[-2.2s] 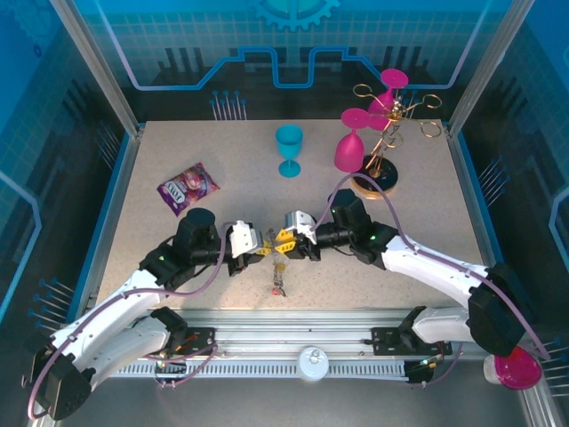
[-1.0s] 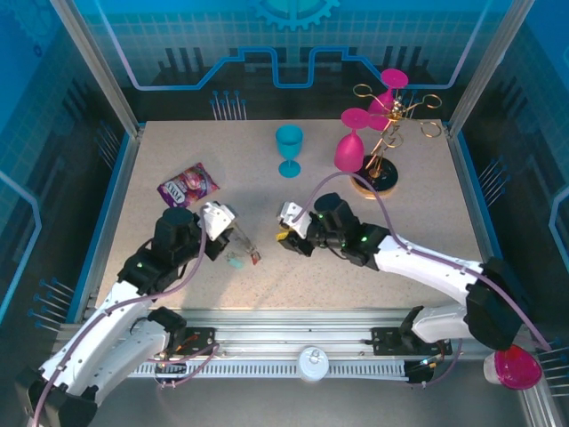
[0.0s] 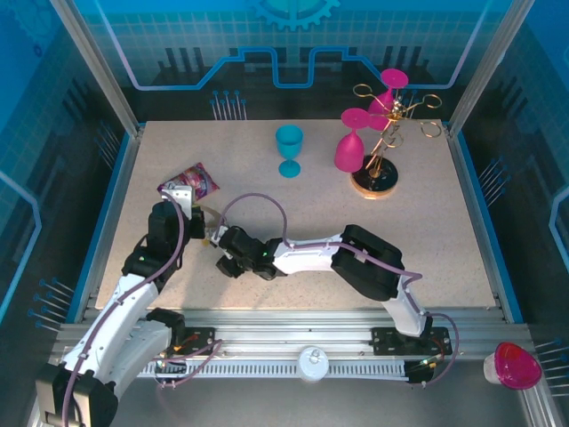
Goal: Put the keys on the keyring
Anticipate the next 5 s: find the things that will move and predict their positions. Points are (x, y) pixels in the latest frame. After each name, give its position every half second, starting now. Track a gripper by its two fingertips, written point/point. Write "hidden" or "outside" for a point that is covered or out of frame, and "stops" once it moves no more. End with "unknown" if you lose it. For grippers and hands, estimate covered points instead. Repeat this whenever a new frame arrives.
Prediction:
metal keyring disc with keys: (208, 220) (210, 219) (224, 225) (244, 236) (253, 241) (262, 246) (266, 248) (266, 248) (266, 248) (272, 250) (279, 253)
key with light blue tag: hidden hidden hidden (287, 270) (290, 273) (292, 276) (294, 278) (294, 277) (294, 275) (295, 264) (289, 254)
robot's left gripper: (194, 207)/(195, 207) (194, 206)/(194, 206) (205, 208)/(205, 208) (252, 227)/(252, 227) (262, 233)/(262, 233) (262, 233)/(263, 233) (262, 233)/(262, 233) (262, 233)/(262, 233) (263, 234)/(263, 234) (268, 237)/(268, 237) (276, 244)/(276, 244)
robot's right gripper: (223, 263)/(231, 254) (227, 257)/(227, 256) (260, 260)/(260, 260) (303, 269)/(304, 268) (307, 274)/(307, 274) (304, 278)/(307, 276) (304, 278)/(305, 277) (302, 277)/(303, 277) (301, 271)/(301, 271) (297, 258)/(297, 258) (291, 250)/(291, 249)

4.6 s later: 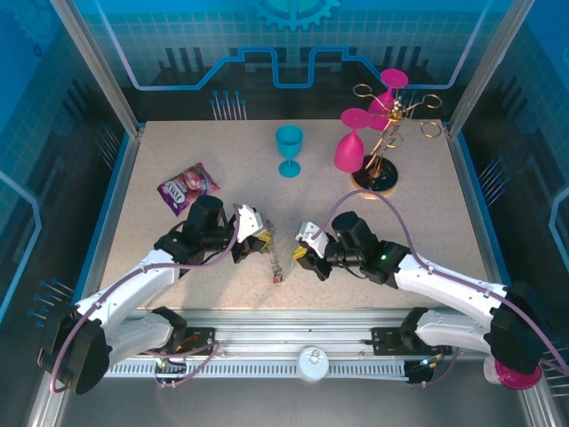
key with light blue tag: (294, 261) (287, 253) (284, 250) (281, 248) (282, 247) (282, 244) (280, 239) (279, 237) (280, 241) (281, 246) (283, 251)
robot's right gripper: (295, 257)/(295, 256) (289, 248)/(289, 247) (283, 242)/(283, 242) (281, 241)/(281, 241) (281, 238)/(281, 238) (281, 236)/(281, 236) (280, 232)/(281, 232) (280, 230)/(284, 227) (291, 228)/(297, 219) (284, 245)/(286, 234) (280, 245)/(280, 244)

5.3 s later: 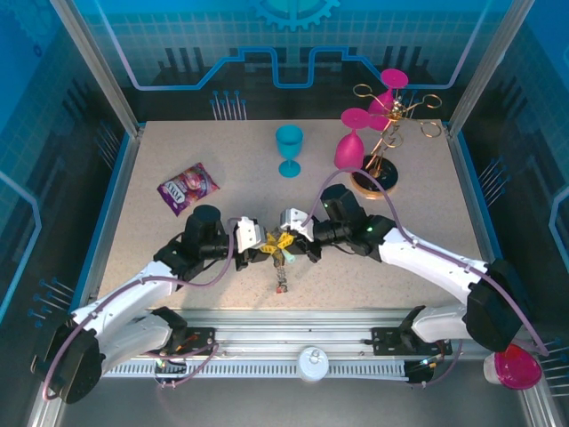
robot's left gripper: (276, 243)/(277, 248) (275, 246)/(275, 249) (276, 244)/(276, 245) (276, 244)/(276, 244) (276, 243)/(276, 243) (277, 240)/(277, 240) (279, 235)/(279, 235) (280, 237)/(280, 237) (277, 232)/(279, 241) stops
robot's right gripper: (280, 245)/(280, 245) (280, 248)/(280, 248) (287, 247)/(289, 235) (284, 246)/(286, 239) (283, 244)/(283, 243) (283, 245)/(283, 244) (286, 246)/(288, 236) (283, 239)/(284, 235) (283, 239)/(283, 239) (281, 243)/(281, 243) (293, 243)/(296, 231)

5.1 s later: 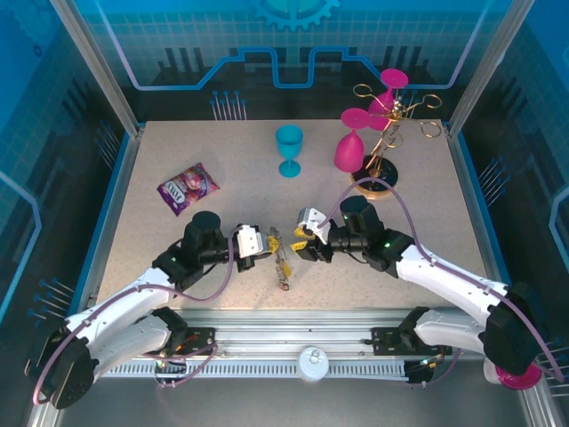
metal keyring disc with keys: (279, 254) (279, 253) (278, 252) (286, 249) (290, 247) (288, 248) (285, 248) (278, 254) (285, 250) stops
key with light blue tag: (280, 247) (283, 247) (284, 247) (290, 246) (293, 244) (290, 244) (287, 243) (283, 248) (290, 245) stops
robot's left gripper: (278, 245)/(278, 245) (279, 243)/(279, 243) (279, 243)/(279, 243) (284, 236)/(284, 236) (286, 236)/(286, 236) (287, 236)/(287, 236) (282, 235)/(283, 241) (281, 241)/(281, 241) (282, 240)/(282, 240) stops
robot's right gripper: (293, 246)/(296, 235) (287, 248)/(288, 241) (287, 246)/(287, 245) (286, 242)/(287, 235) (290, 240)/(291, 232) (289, 238)/(289, 237) (287, 237)/(287, 236) (285, 240)/(285, 239) (295, 243)/(298, 234) (292, 239)/(292, 238) (288, 237)/(288, 237)

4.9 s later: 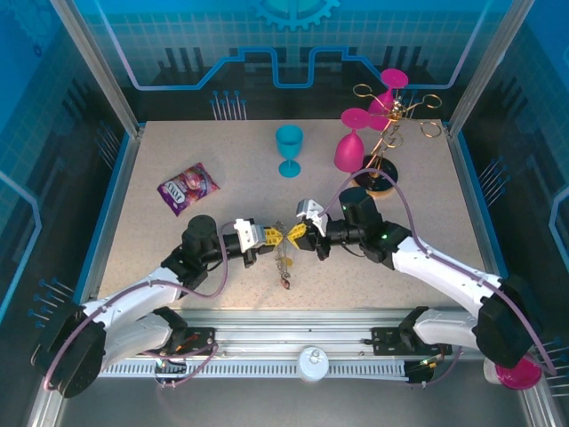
robot's right gripper: (289, 238)/(289, 237) (288, 237)/(289, 231) (286, 238)/(287, 234) (288, 237)/(288, 236) (286, 241)/(286, 240) (294, 243)/(296, 231) (291, 238)/(291, 237) (289, 240)/(289, 240) (287, 243)/(289, 234) (299, 255)/(302, 241) (288, 246)/(289, 240)

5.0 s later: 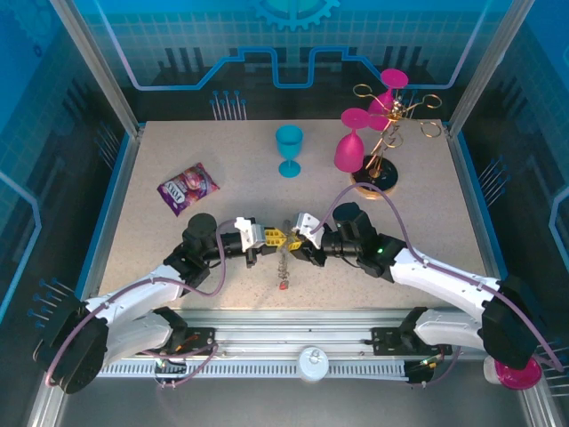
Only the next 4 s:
metal keyring disc with keys: (284, 248) (293, 250) (284, 247) (289, 243) (291, 239) (280, 243) (272, 246) (280, 246) (289, 246)
key with light blue tag: (290, 246) (296, 243) (291, 238) (294, 236) hidden hidden hidden hidden (327, 245)
robot's left gripper: (287, 238)/(287, 238) (286, 237)/(286, 237) (286, 237)/(286, 237) (284, 227)/(287, 238) (249, 191)/(270, 217) (178, 173)/(215, 177) (190, 190)/(225, 192) (183, 200)/(218, 201) (182, 209)/(214, 209)
robot's right gripper: (288, 246)/(289, 240) (294, 237)/(294, 236) (298, 236)/(298, 235) (304, 226)/(304, 226) (283, 220)/(284, 219) (263, 235)/(263, 235) (311, 240)/(311, 239) (344, 240)/(352, 226) (368, 218)/(385, 213)

